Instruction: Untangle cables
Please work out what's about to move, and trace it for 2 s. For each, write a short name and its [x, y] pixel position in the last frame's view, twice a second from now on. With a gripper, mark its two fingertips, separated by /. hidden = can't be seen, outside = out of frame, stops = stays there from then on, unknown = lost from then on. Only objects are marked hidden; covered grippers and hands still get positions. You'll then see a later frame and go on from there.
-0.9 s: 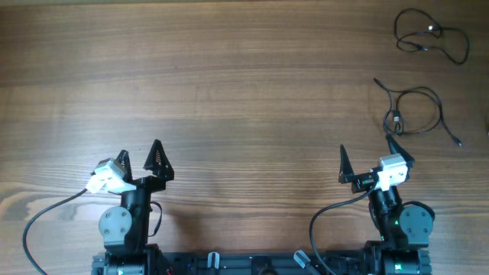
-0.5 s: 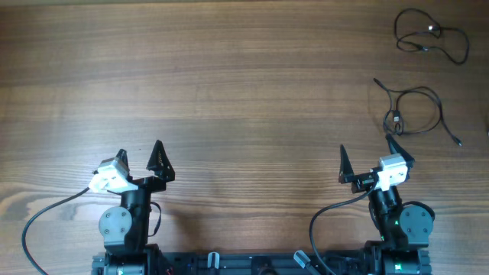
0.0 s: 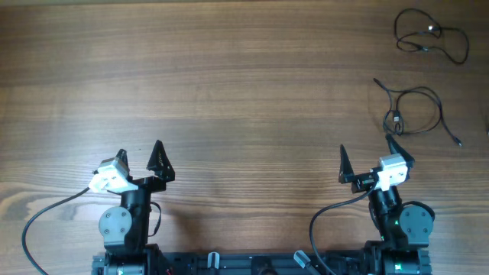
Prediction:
robot's right gripper: [342, 145]/[385, 135] [343, 145]/[385, 135] [342, 145]/[385, 135] [359, 138]/[401, 139] [360, 138]/[402, 139]

